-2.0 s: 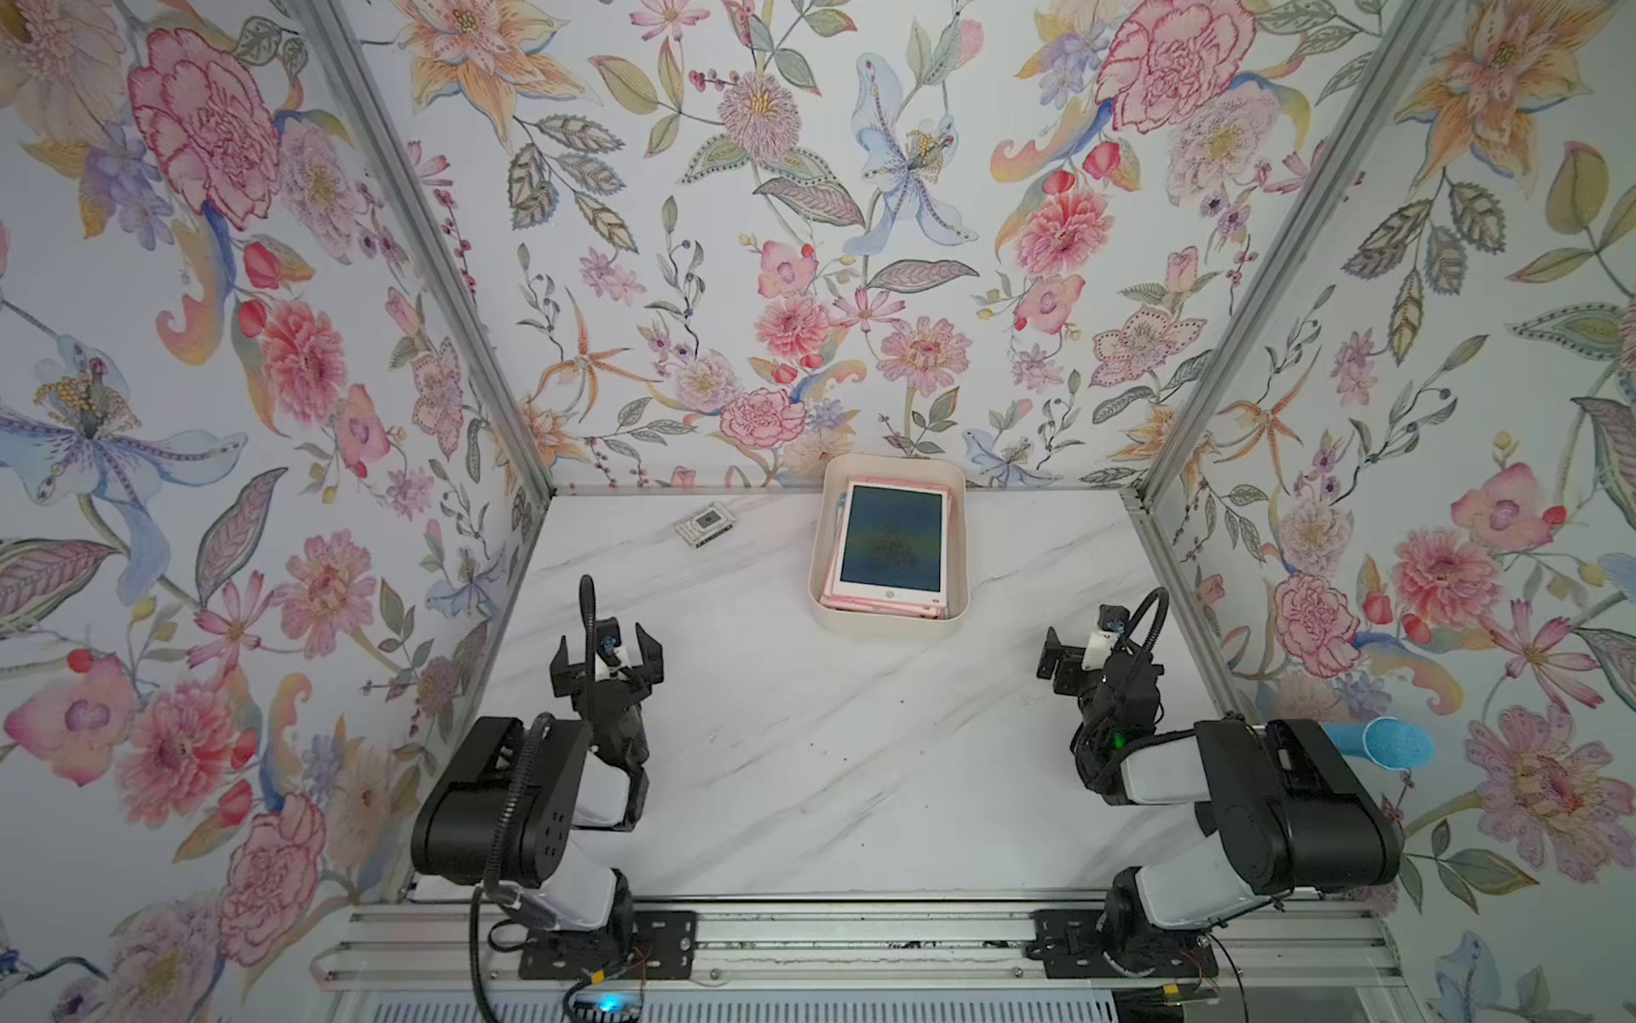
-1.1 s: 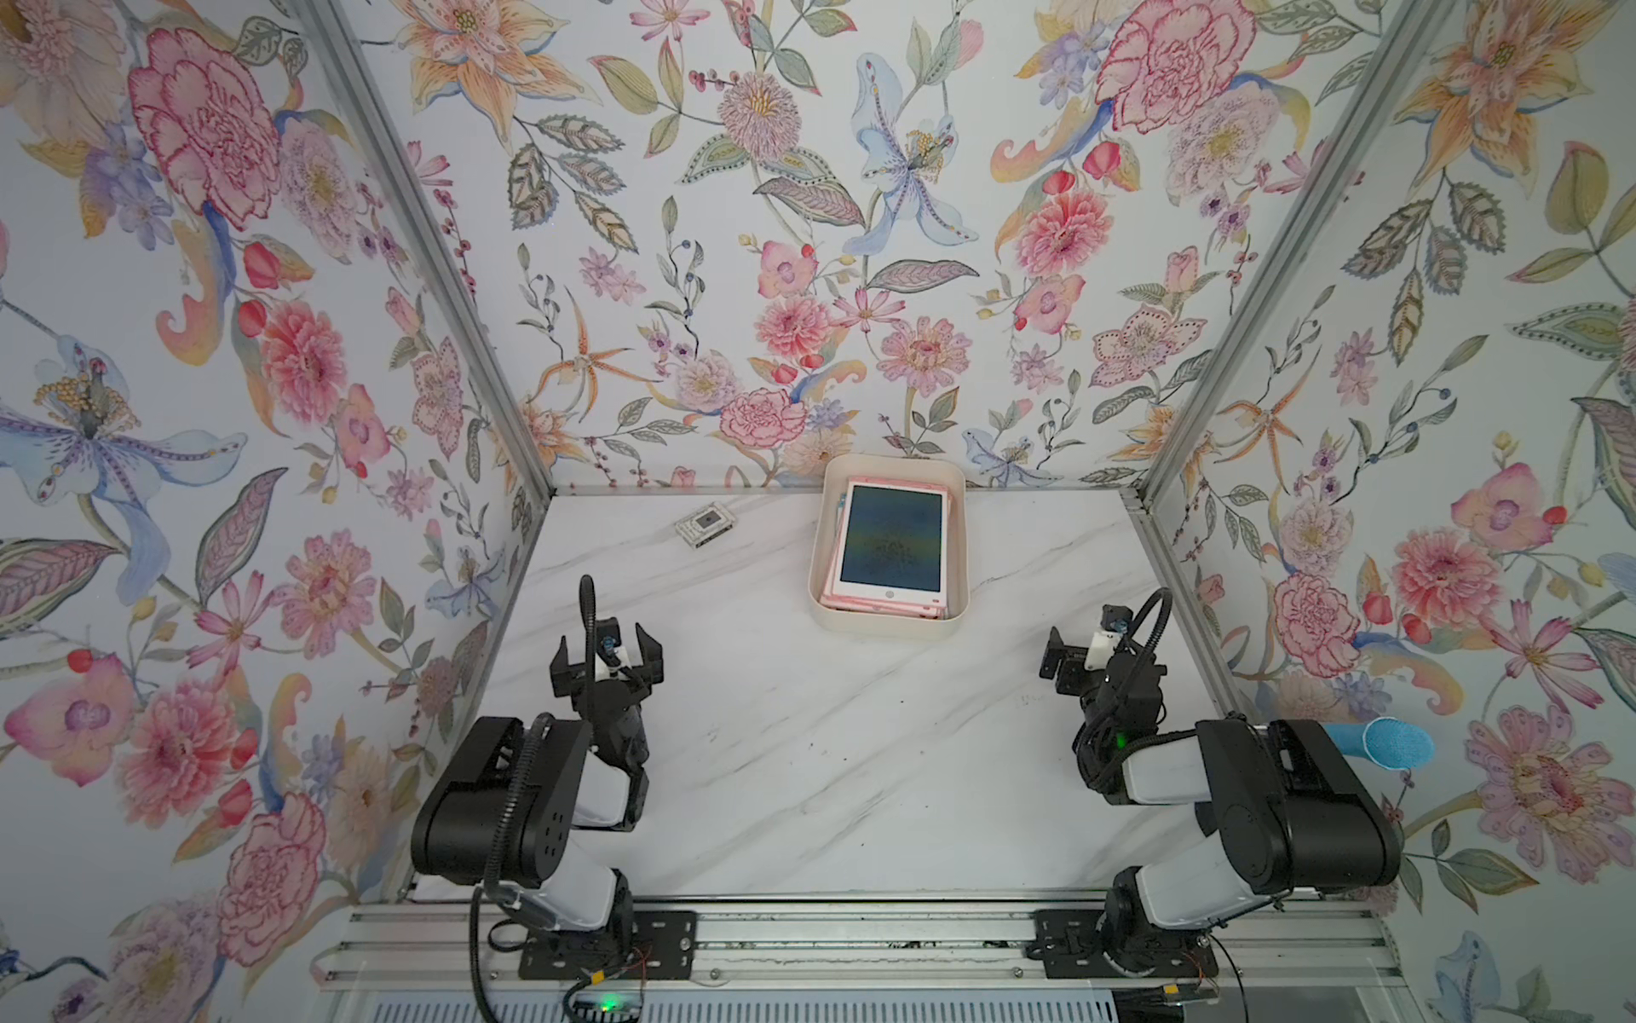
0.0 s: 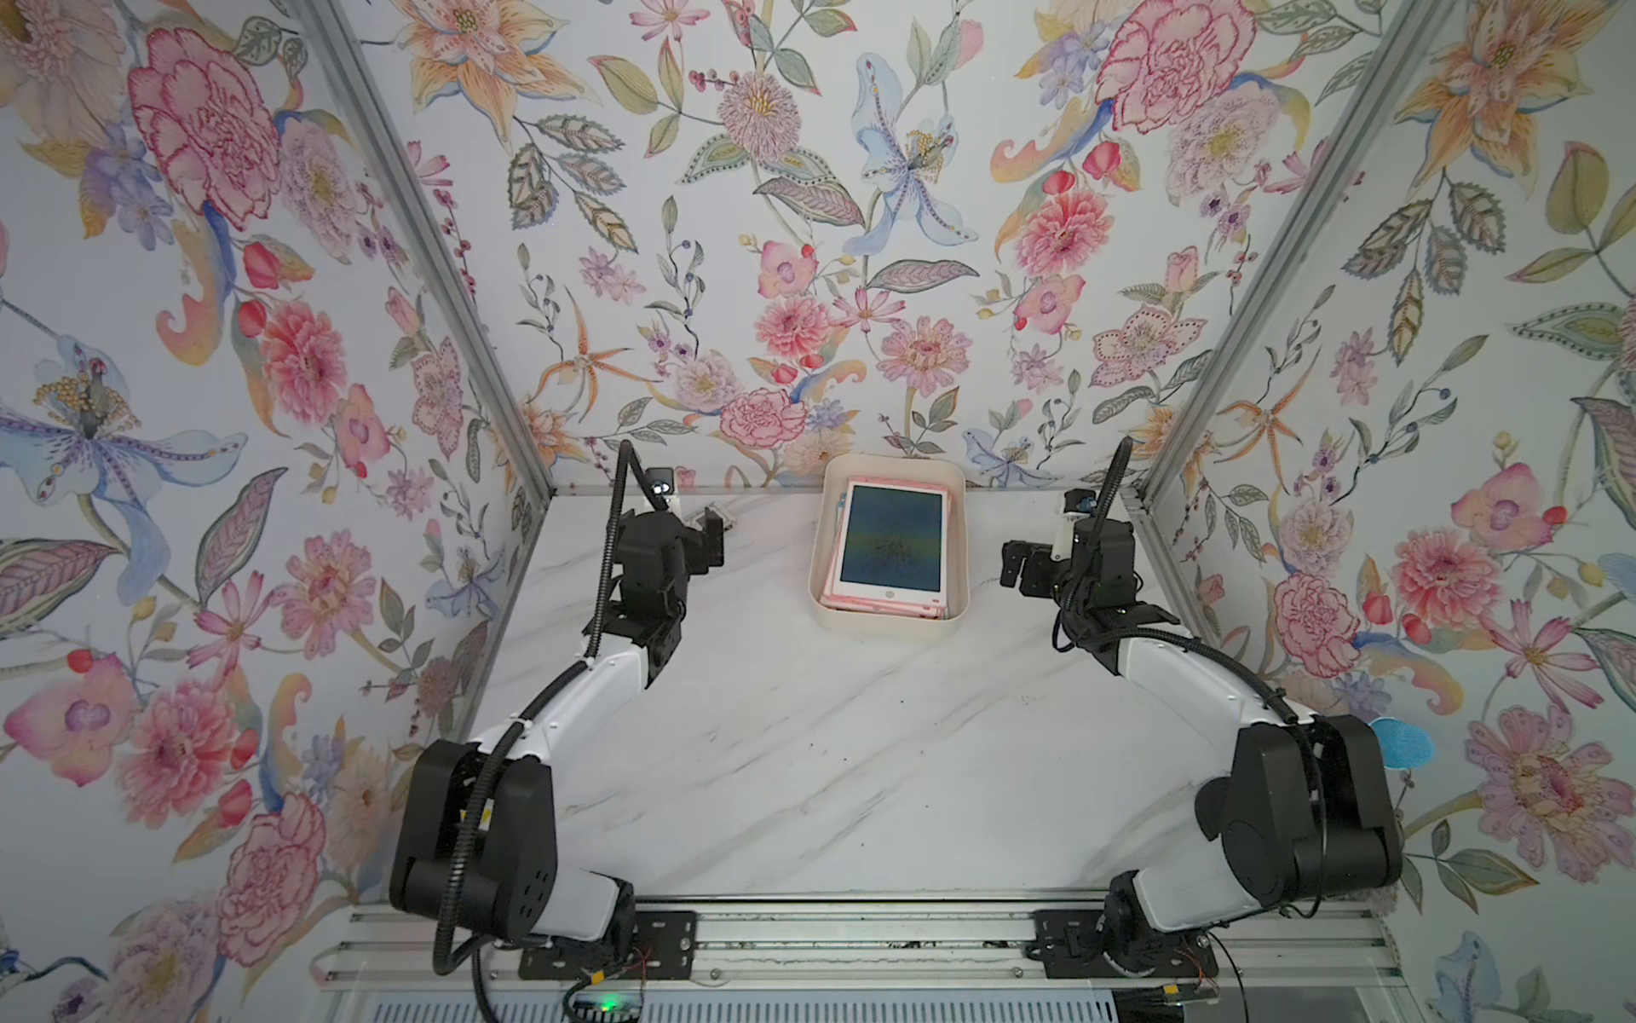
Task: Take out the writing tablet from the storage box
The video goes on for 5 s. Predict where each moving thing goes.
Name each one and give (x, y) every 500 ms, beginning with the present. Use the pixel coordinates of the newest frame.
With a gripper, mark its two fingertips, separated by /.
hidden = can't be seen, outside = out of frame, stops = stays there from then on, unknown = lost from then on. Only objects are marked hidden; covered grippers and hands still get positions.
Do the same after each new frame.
pink-white writing tablet with blue-green screen: (892, 542) (892, 542) (892, 542) (892, 542) (892, 542) (886, 545) (847, 563) (775, 599) (711, 626) (683, 630) (663, 628)
beige storage box: (889, 545) (889, 545) (889, 545) (889, 545) (889, 545) (883, 547) (844, 565) (769, 599) (705, 628) (677, 634) (658, 633)
stacked writing tablets with black screen: (889, 550) (889, 550) (889, 550) (889, 550) (889, 550) (883, 552) (844, 570) (772, 606) (710, 634) (683, 638) (663, 635)
robot's left gripper: (638, 513)/(706, 513) (724, 506)/(781, 511) (789, 506)/(838, 512) (803, 528)/(838, 532) (803, 536)/(827, 539) (807, 547)/(815, 548) (768, 579)/(772, 580) (686, 641)/(690, 641) (618, 685)/(625, 682) (584, 697)/(592, 692) (561, 682)/(572, 675)
robot's right gripper: (1006, 548)/(1067, 555) (963, 530)/(1012, 543) (956, 540)/(999, 553) (954, 540)/(993, 553) (943, 545)/(981, 558) (932, 552)/(963, 562) (895, 575)/(920, 580) (841, 617)/(864, 617) (803, 604)/(829, 604) (767, 613)/(796, 611) (751, 600)/(781, 597)

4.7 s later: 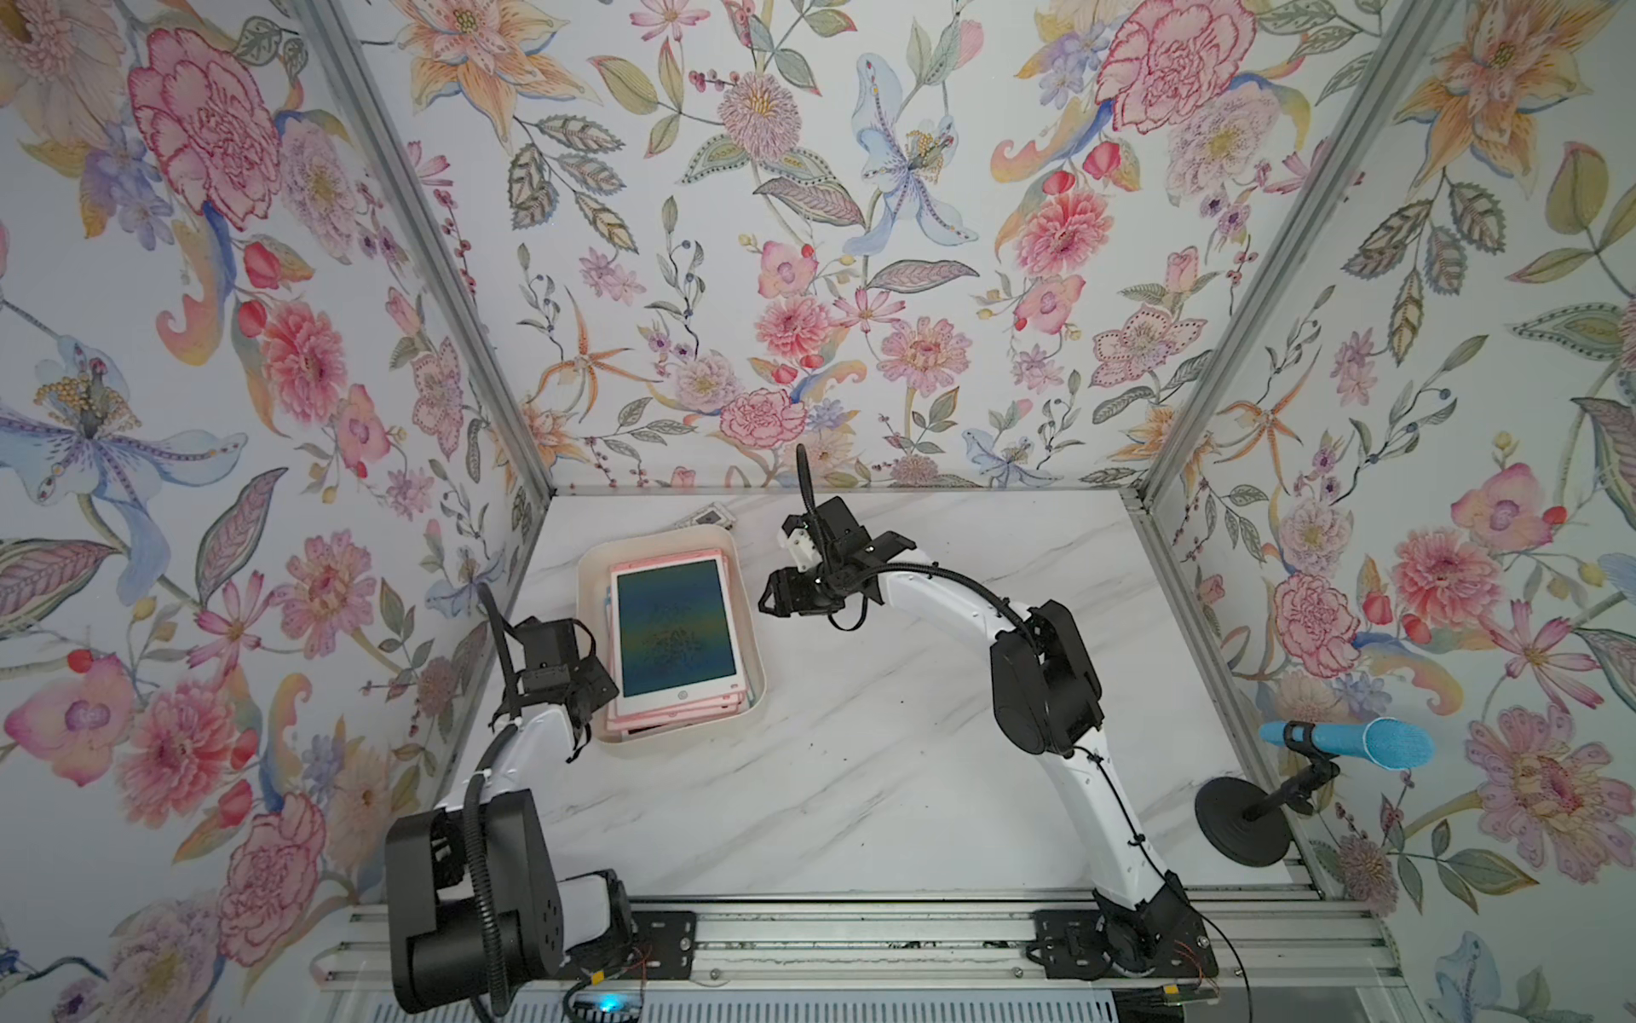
pink-white writing tablet with blue-green screen: (675, 629) (656, 627) (637, 624) (635, 625) (633, 626) (631, 627) (644, 617) (663, 606) stops
beige storage box: (670, 634) (651, 632) (631, 629) (628, 629) (625, 629) (621, 629) (634, 619) (655, 609) stops
stacked writing tablets with black screen: (675, 637) (656, 634) (637, 632) (635, 632) (633, 632) (631, 632) (644, 622) (662, 611) stops
robot's left gripper: (576, 691)/(583, 686) (551, 676)/(566, 668) (523, 654)/(552, 637) (531, 659)/(565, 635) (549, 717)/(584, 687) (573, 739)/(603, 710) (574, 714)/(588, 703) (553, 685)/(566, 678) (519, 651)/(533, 647) (519, 639)/(533, 635) (519, 633)/(533, 629)
robot's right gripper: (760, 607)/(790, 605) (740, 603)/(768, 599) (711, 647)/(738, 646) (706, 642)/(735, 641) (721, 596)/(752, 594) (722, 602)/(752, 597) (730, 598)/(761, 593) (754, 562)/(786, 556) (751, 556)/(784, 548) (738, 557)/(771, 547) (734, 568)/(764, 559)

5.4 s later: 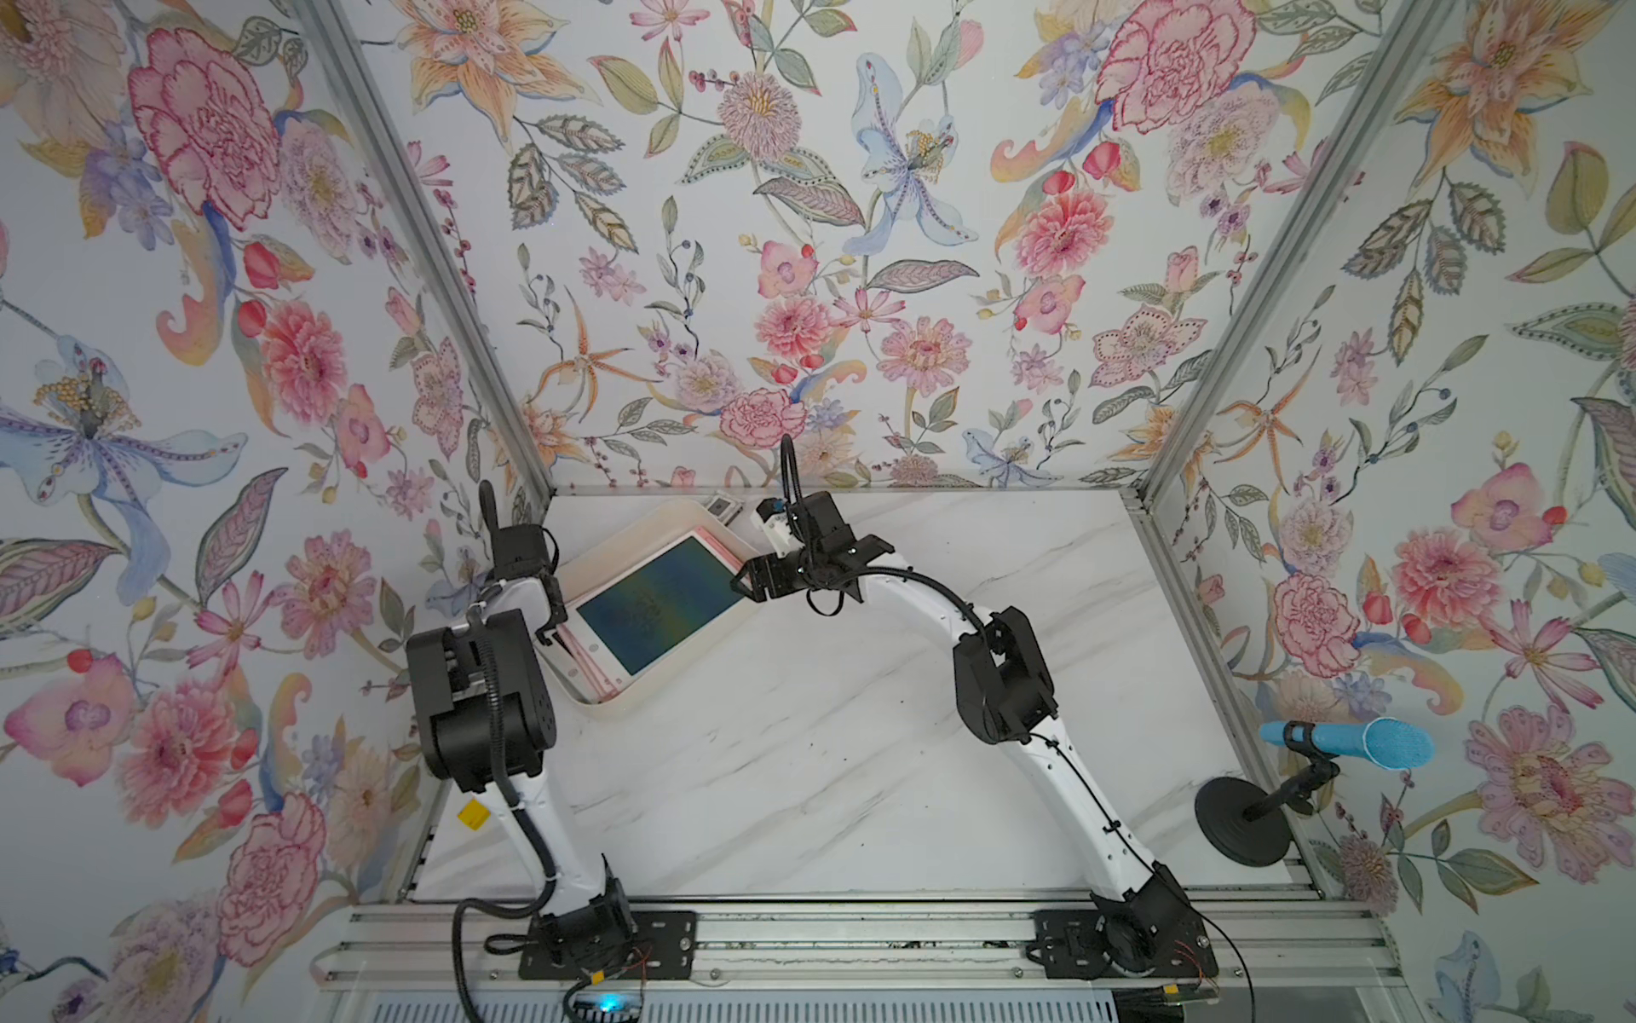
robot's left gripper: (513, 620)/(527, 616) (509, 612)/(528, 605) (497, 617)/(525, 604) (503, 633)/(537, 614) (517, 632)/(550, 612) (537, 637)/(570, 618) (559, 643)/(588, 624) (570, 648)/(597, 629) stops
robot's right gripper: (729, 587)/(761, 577) (723, 600)/(755, 589) (708, 625)/(743, 609) (708, 623)/(748, 596) (679, 584)/(714, 557) (692, 610)/(724, 586) (702, 605)/(736, 580) (719, 577)/(758, 553) (739, 558)/(778, 543) (735, 573)/(773, 559) (732, 567)/(769, 557)

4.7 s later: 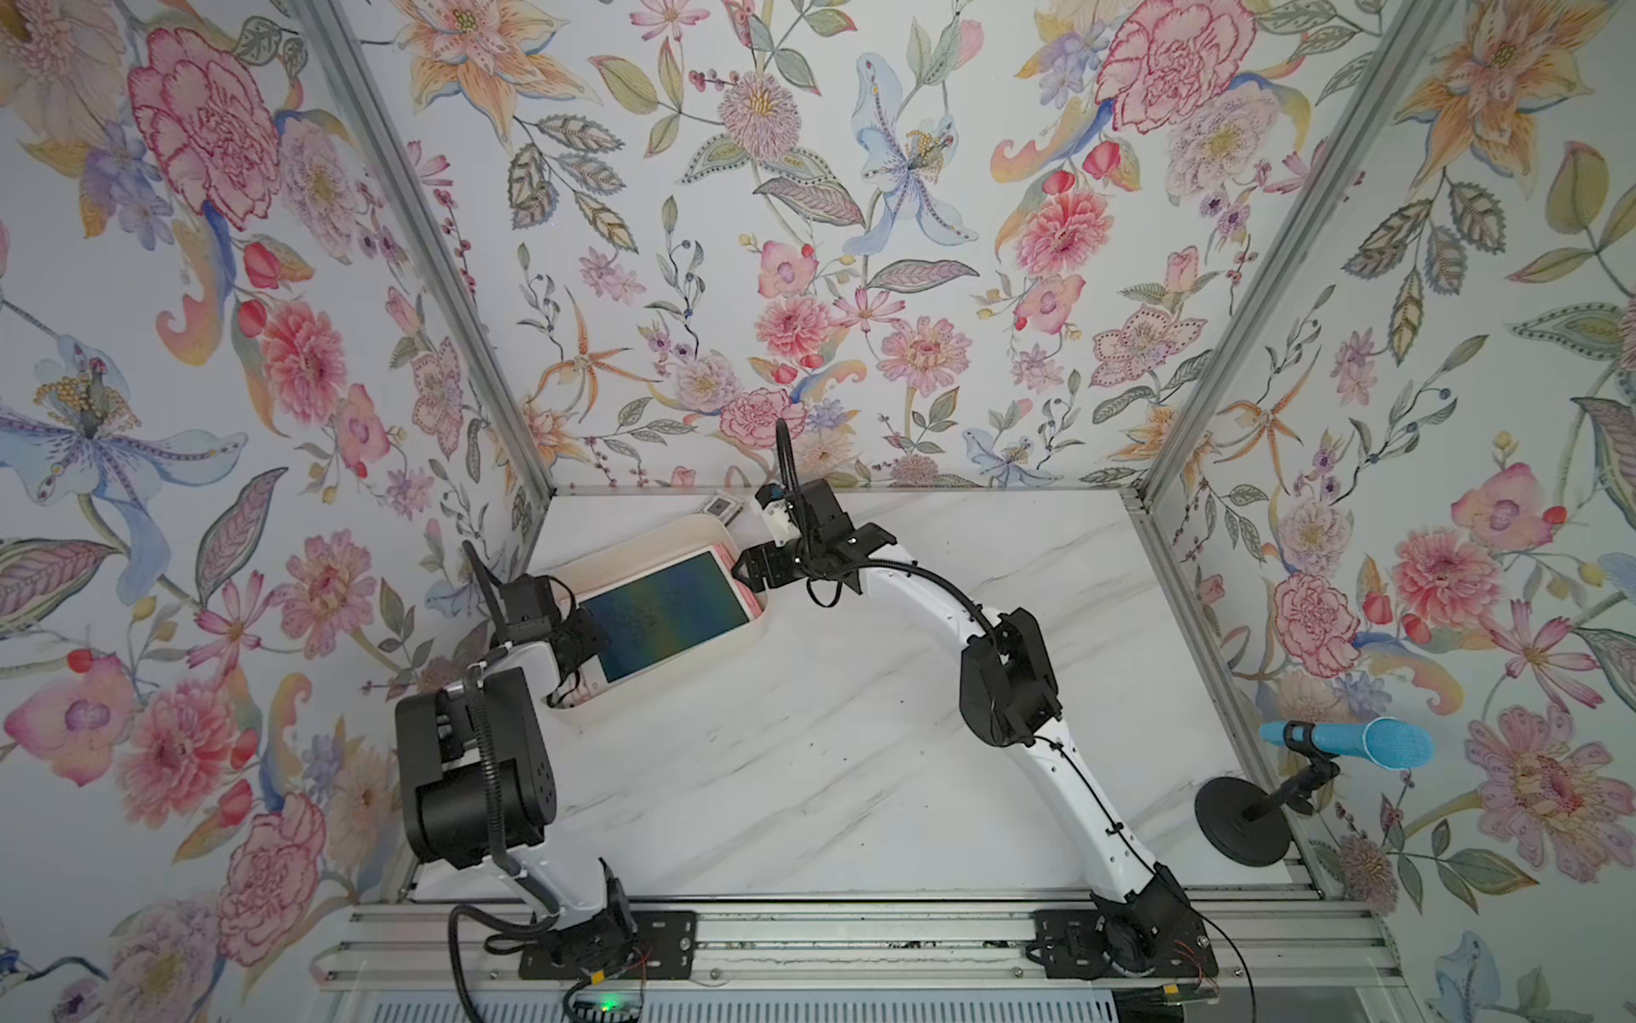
pink-white writing tablet with blue-green screen: (659, 614) (659, 614) (659, 614) (662, 612) (677, 600) (683, 596) (684, 594) stops
robot's left gripper: (573, 646)/(600, 628) (575, 643)/(602, 626) (574, 643)/(602, 626) (576, 643)/(604, 626) (599, 624)/(621, 610) (604, 620)/(620, 610) (604, 617)/(615, 609) (606, 611)/(616, 602) (610, 604)/(618, 597) (643, 605)/(647, 599) (652, 614)/(656, 609)
robot's right gripper: (734, 571)/(771, 558) (734, 580)/(769, 571) (726, 595)/(759, 587) (718, 595)/(750, 587) (734, 582)/(764, 576) (738, 579)/(767, 574) stops

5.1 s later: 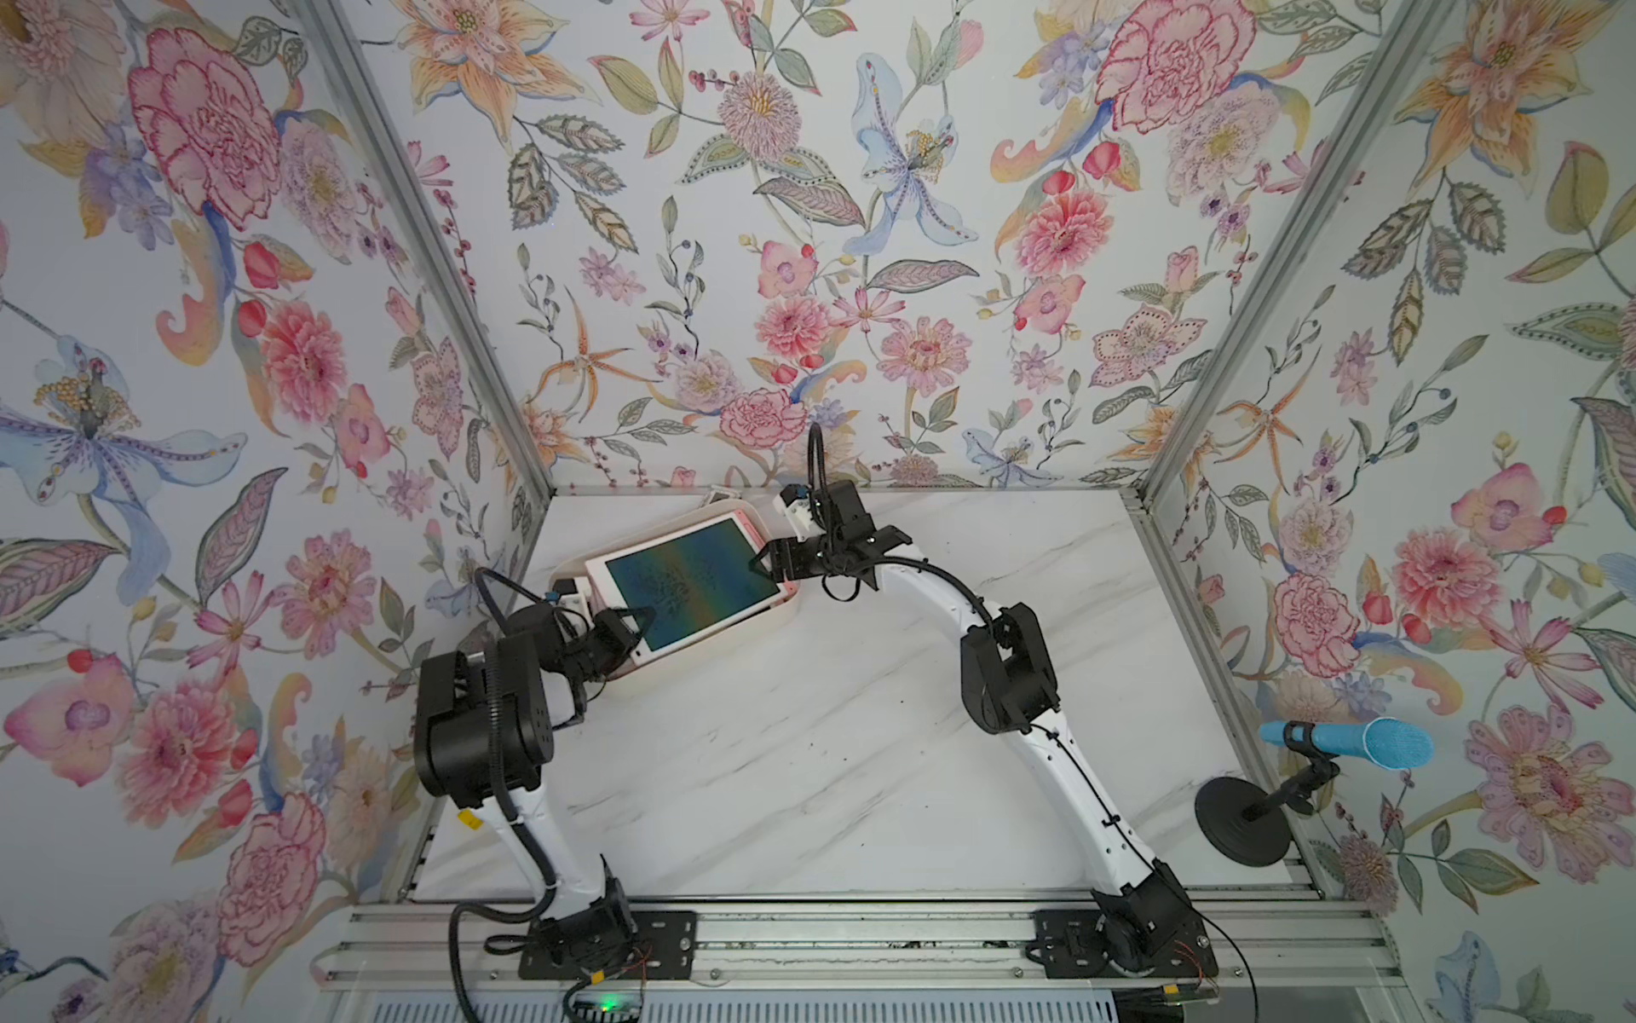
pink-white writing tablet with blue-green screen: (688, 583) (690, 583) (693, 581) (680, 578) (666, 574) (653, 571) (648, 576) (670, 590) (691, 603) (701, 606) (705, 606)
robot's left gripper: (653, 615)/(656, 611) (656, 609)/(657, 607) (658, 603)/(659, 602) (648, 603)/(649, 602) (627, 604)/(628, 602) (621, 597)/(622, 596) (639, 612)/(640, 611) (673, 636)/(674, 634) (676, 635)/(677, 634) stops
robot's right gripper: (747, 568)/(774, 564) (751, 573)/(779, 567) (753, 571)/(786, 564) (763, 552)/(797, 545) (777, 572)/(811, 567) (790, 584)/(821, 582) (796, 633)/(813, 641) (785, 645)/(795, 656) (774, 651)/(782, 663) (763, 633)/(770, 646) (759, 630)/(765, 640)

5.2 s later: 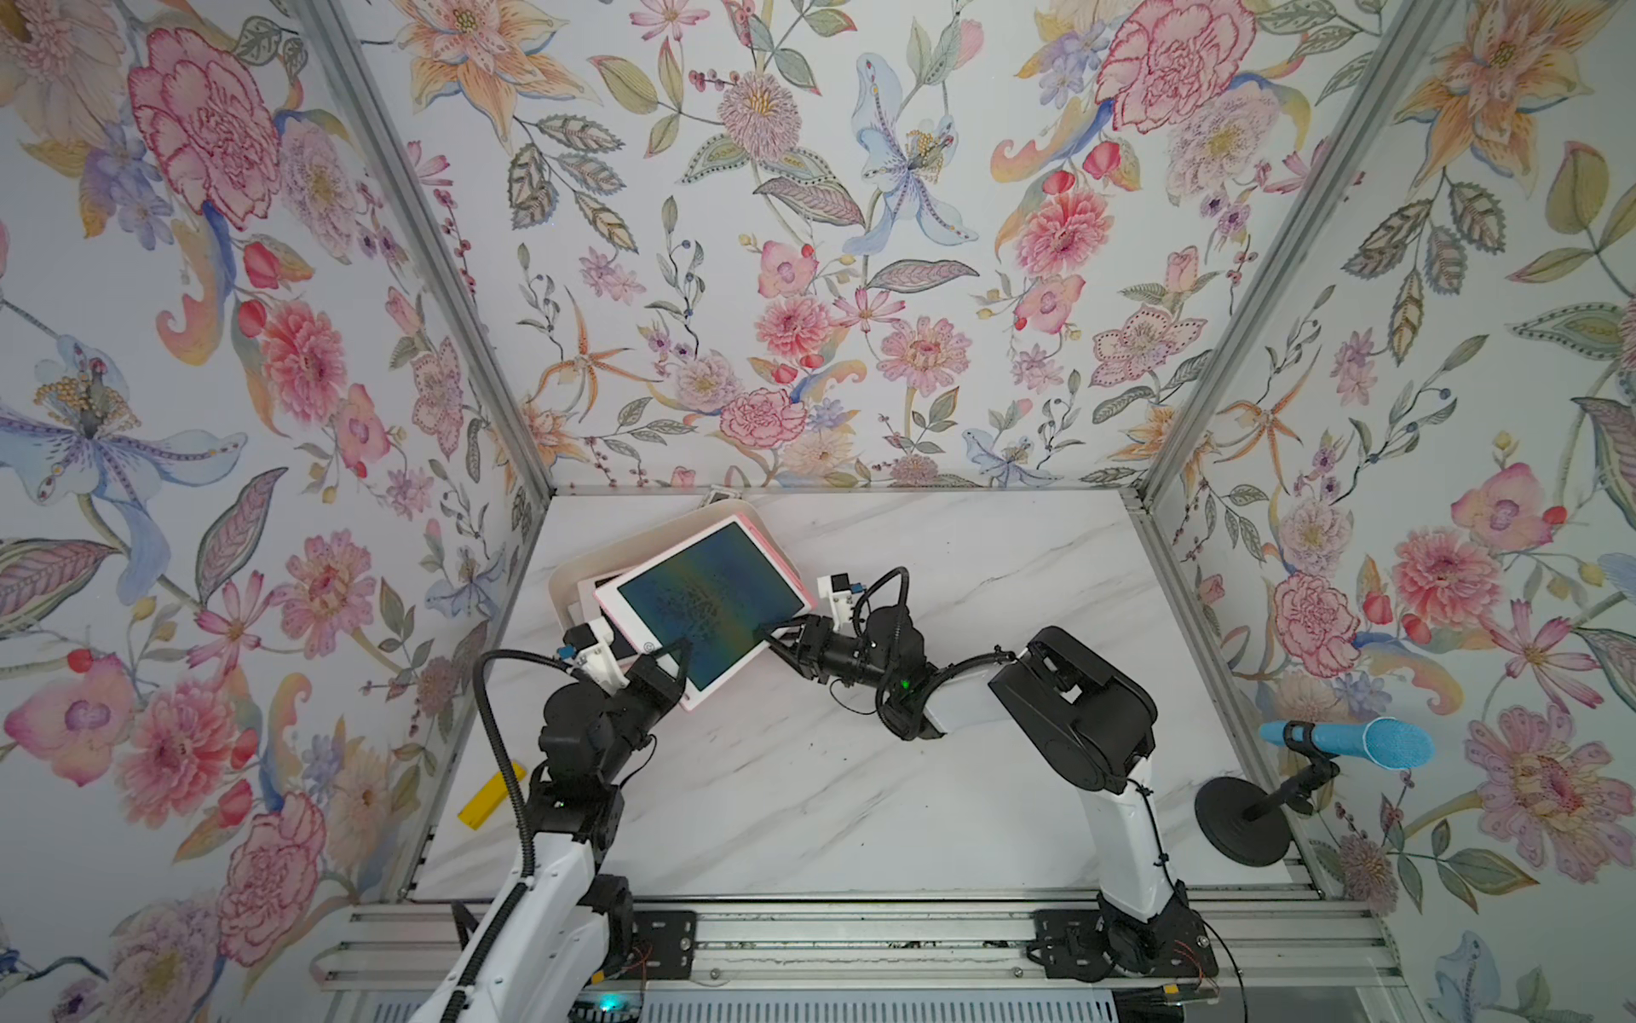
pink-white writing tablet with blue-green screen: (706, 606) (712, 610) (720, 602) (738, 601) (783, 588) (847, 560) (902, 540) (915, 545) (907, 553) stops
robot's left gripper: (688, 642)/(689, 641) (699, 650)/(700, 649) (713, 647)/(714, 646) (720, 662)/(729, 652) (728, 663)/(745, 647) (713, 658)/(734, 643) (721, 654)/(744, 642) stops
robot's right gripper: (759, 629)/(765, 639) (764, 625)/(769, 635) (775, 615)/(777, 622) (789, 602)/(789, 603) (832, 580)/(832, 581) (900, 554)/(900, 555) (958, 518)/(958, 519) (960, 531)/(960, 531) (952, 531)/(952, 532) (943, 549)/(943, 550) (943, 546)/(944, 552)

